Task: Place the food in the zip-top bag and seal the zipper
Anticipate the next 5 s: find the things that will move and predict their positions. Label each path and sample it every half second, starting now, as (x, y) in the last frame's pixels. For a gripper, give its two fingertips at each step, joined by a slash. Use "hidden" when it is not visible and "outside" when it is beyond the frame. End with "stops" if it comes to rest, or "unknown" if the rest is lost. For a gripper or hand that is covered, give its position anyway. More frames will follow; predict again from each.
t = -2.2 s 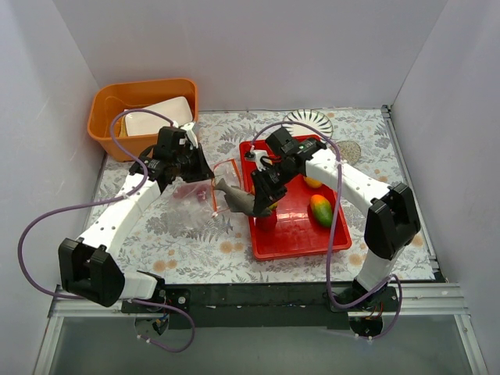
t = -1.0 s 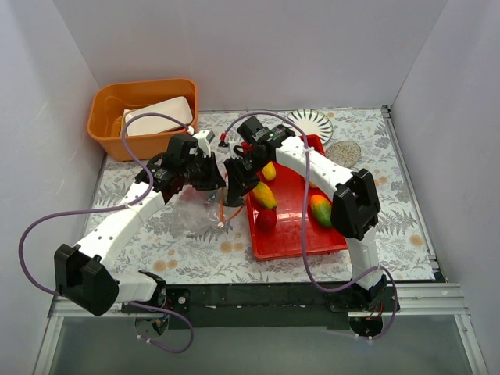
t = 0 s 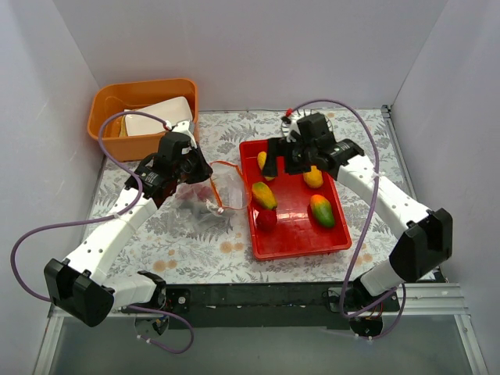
orange-green mango: (322, 211) (322, 211) (319, 211) (313, 209) (306, 204) (294, 199) (281, 194) (258, 191) (232, 192) (208, 201) (183, 211)
robot's right gripper: (261, 174)/(283, 171) (297, 206)/(322, 203) (306, 215)/(330, 210) (308, 215)/(323, 212) (298, 207)/(313, 204) (289, 202)/(303, 201) (276, 199)/(289, 198) (253, 201)/(263, 201) (228, 192)/(237, 191) (215, 195)/(232, 191) (251, 185)/(273, 181)

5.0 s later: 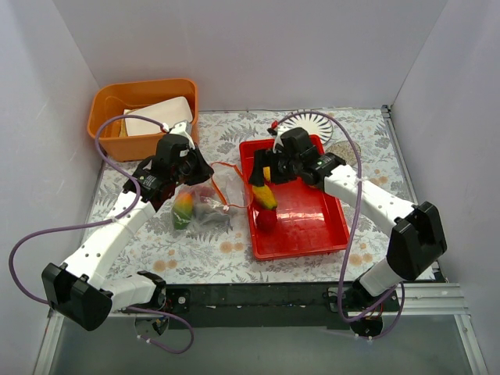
yellow-green papaya: (264, 195) (264, 195) (265, 195) (264, 195) (270, 191) (253, 188) (234, 187) (221, 189) stops
robot's right gripper: (249, 182)/(271, 178) (263, 204)/(285, 198) (261, 202)/(279, 195) (259, 200)/(271, 195) (266, 198)/(279, 194) (258, 183)/(272, 179) (230, 190)/(242, 186) (223, 187)/(242, 180) (283, 171)/(306, 168) (297, 178)/(320, 171) (303, 178)/(318, 173)

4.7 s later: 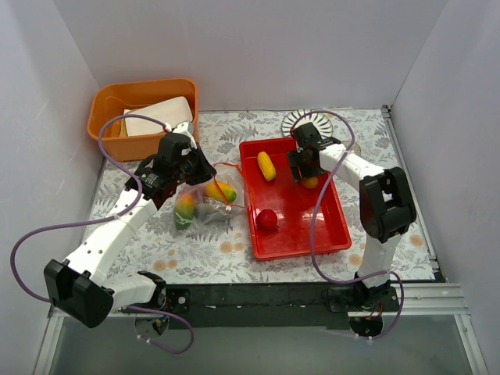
yellow lemon: (309, 177) (309, 177) (306, 177) (297, 177) (283, 172) (253, 187) (228, 188) (198, 212) (197, 215) stops
robot's right gripper: (300, 180)/(319, 174) (301, 179)/(318, 174) (296, 182)/(312, 177) (290, 187)/(305, 182) (276, 182)/(289, 179) (250, 193)/(260, 190) (220, 197)/(231, 193) (216, 208)/(228, 200) (247, 187)/(268, 179) (261, 211)/(282, 204) (260, 221)/(280, 215)

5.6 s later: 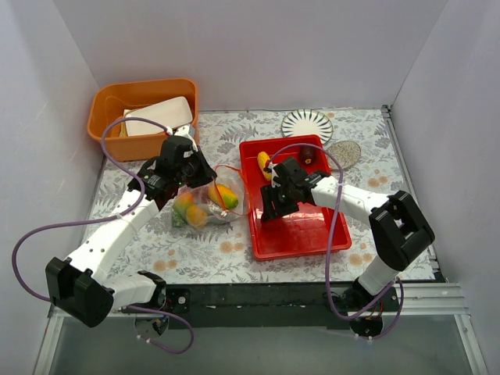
round red fruit: (269, 214) (258, 192) (236, 187) (215, 205) stops
yellow corn cob: (266, 166) hidden hidden (266, 166) (266, 166) (266, 166) (266, 166) (269, 169) (275, 177) (279, 190) (270, 202)
robot's right gripper: (265, 219)/(278, 215) (257, 191)/(270, 187) (230, 187)/(241, 184) (215, 191)/(229, 186) (252, 169)/(271, 167) (267, 168)/(287, 168) (263, 165)/(281, 165) (261, 167)/(279, 167) (270, 177)/(280, 177) (278, 190)/(288, 190) (263, 202)/(272, 198)

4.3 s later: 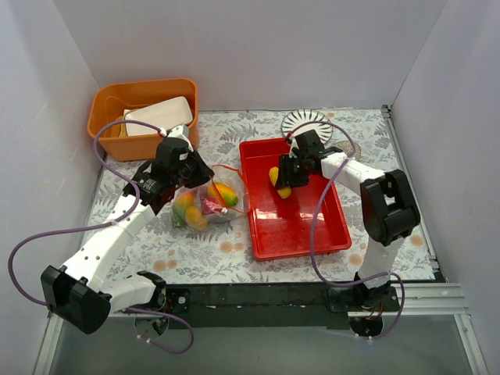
yellow corn cob: (280, 182) (277, 204) (254, 197) (230, 194) (218, 187) (209, 188) stops
robot's right gripper: (277, 187)/(287, 187) (274, 210)/(284, 208) (252, 200)/(260, 196) (225, 198)/(233, 194) (216, 191)/(225, 188) (212, 191)/(223, 186) (249, 163)/(268, 157) (288, 164)/(310, 161) (291, 155)/(312, 152) (291, 151)/(310, 148) (293, 163)/(309, 160)

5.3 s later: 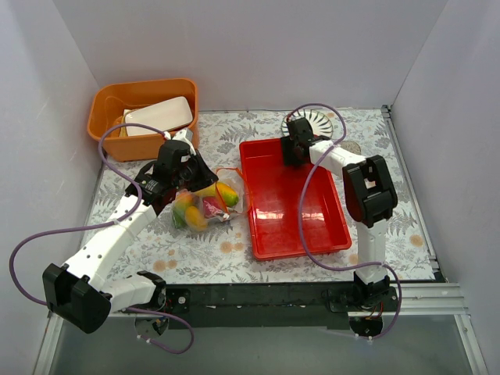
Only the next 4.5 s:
yellow lemon: (196, 218) (196, 218) (195, 219) (195, 219) (195, 219) (194, 219) (188, 220) stops
round red fruit: (212, 206) (212, 206) (212, 207) (212, 207) (212, 208) (211, 209) (205, 210) stops
dark maroon fruit: (296, 157) hidden hidden hidden hidden hidden hidden (231, 213) stops
robot's left gripper: (216, 177)/(217, 177) (214, 177)/(216, 177) (215, 177)/(216, 177) (215, 178)/(216, 178) (214, 180)/(216, 179) (212, 181)/(214, 180) (208, 182)/(209, 181) (203, 179)/(205, 179) (202, 177)/(203, 176) (201, 175)/(202, 175)
robot's right gripper: (289, 162)/(306, 160) (283, 156)/(300, 154) (281, 161)/(298, 161) (273, 168)/(289, 168) (232, 197)/(246, 191) (218, 200)/(232, 194) (209, 209)/(222, 200) (210, 207)/(229, 194) (243, 202)/(254, 197) (243, 211)/(252, 208)

